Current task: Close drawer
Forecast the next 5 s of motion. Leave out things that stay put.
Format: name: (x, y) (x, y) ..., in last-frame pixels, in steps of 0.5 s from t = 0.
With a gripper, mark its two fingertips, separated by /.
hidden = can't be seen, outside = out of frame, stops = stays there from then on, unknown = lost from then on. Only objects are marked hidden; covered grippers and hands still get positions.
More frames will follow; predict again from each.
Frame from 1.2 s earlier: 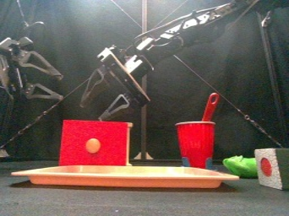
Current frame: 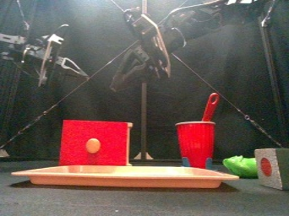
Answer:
robot's left gripper: (86, 79)/(87, 78) (92, 109)/(93, 108) (99, 127)/(100, 126) (98, 128)/(100, 128) (98, 126)/(99, 125) (94, 123)/(95, 123) (95, 132)/(96, 131) (96, 132)/(97, 131) (96, 131)/(97, 131) (97, 130)/(98, 129) (99, 129)/(100, 129)
robot's right gripper: (114, 76)/(115, 78) (108, 89)/(109, 91) (105, 97)/(107, 99) (105, 99)/(107, 101) (104, 97)/(106, 99) (102, 95)/(103, 97) (102, 107)/(103, 109) (95, 116)/(97, 118) (95, 117)/(97, 118) (94, 121)/(96, 122) (89, 124)/(91, 125)

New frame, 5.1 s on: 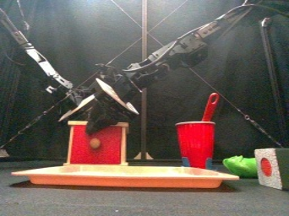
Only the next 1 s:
robot's left gripper: (99, 129)/(100, 129) (99, 129)/(100, 128) (98, 106)/(99, 105)
robot's right gripper: (87, 125)/(89, 126) (81, 129)/(83, 130) (79, 101)/(81, 102)

